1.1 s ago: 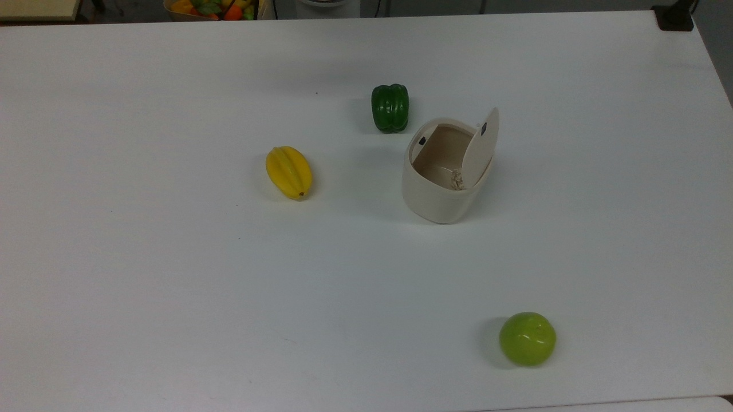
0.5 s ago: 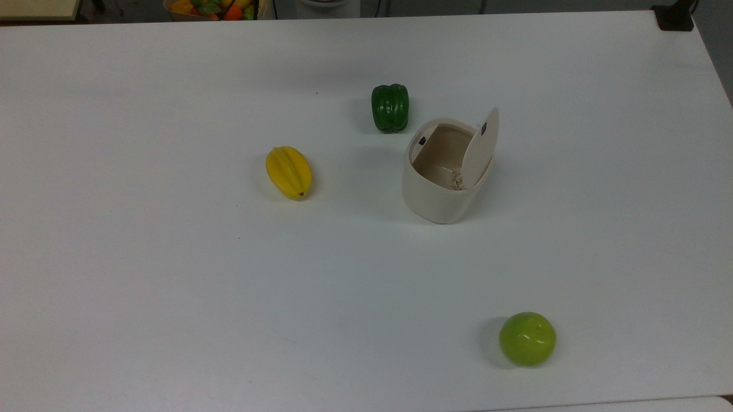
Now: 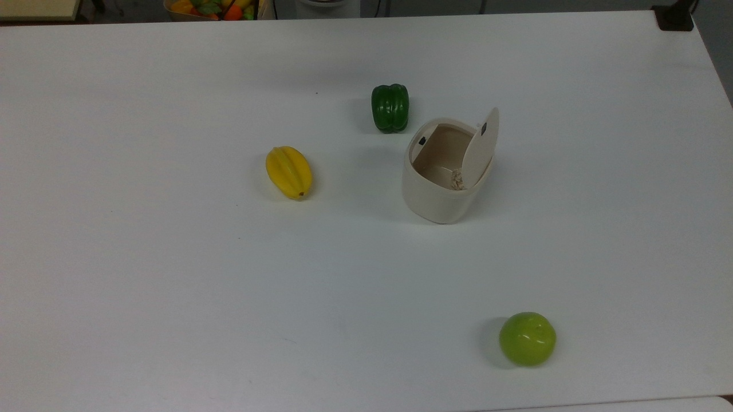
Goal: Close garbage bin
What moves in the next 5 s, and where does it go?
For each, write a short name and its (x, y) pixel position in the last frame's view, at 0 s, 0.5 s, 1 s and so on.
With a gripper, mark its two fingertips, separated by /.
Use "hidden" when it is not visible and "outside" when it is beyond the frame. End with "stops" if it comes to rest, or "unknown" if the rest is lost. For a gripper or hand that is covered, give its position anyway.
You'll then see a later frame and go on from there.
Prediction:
gripper: outside outside outside outside (330, 1)/(330, 1) (392, 54)/(393, 53) (423, 82)/(424, 81) (471, 102)/(471, 102) (503, 121)/(504, 121) (500, 135)/(501, 134) (486, 131)/(486, 131)

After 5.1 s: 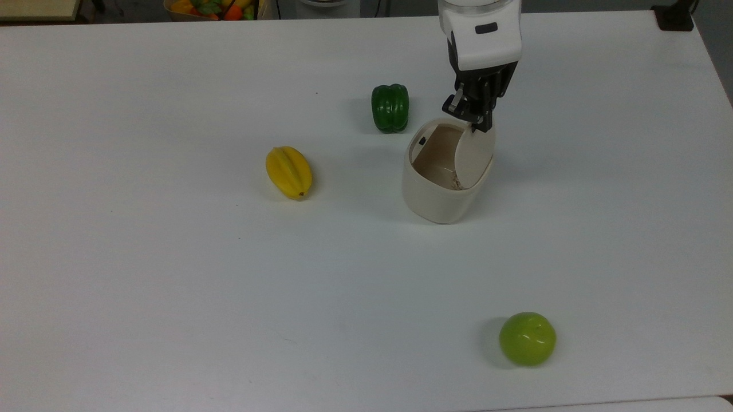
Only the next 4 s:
white garbage bin lid: (475, 149) (466, 148) (457, 150) (452, 152) stops
gripper: (482, 129)/(483, 129) (467, 129)/(467, 128) (446, 136)/(446, 135) (432, 140)/(433, 140) (424, 149)/(424, 148) (424, 149)/(424, 149) (418, 113)/(419, 113) (346, 56)/(347, 56) (271, 45)/(274, 45)

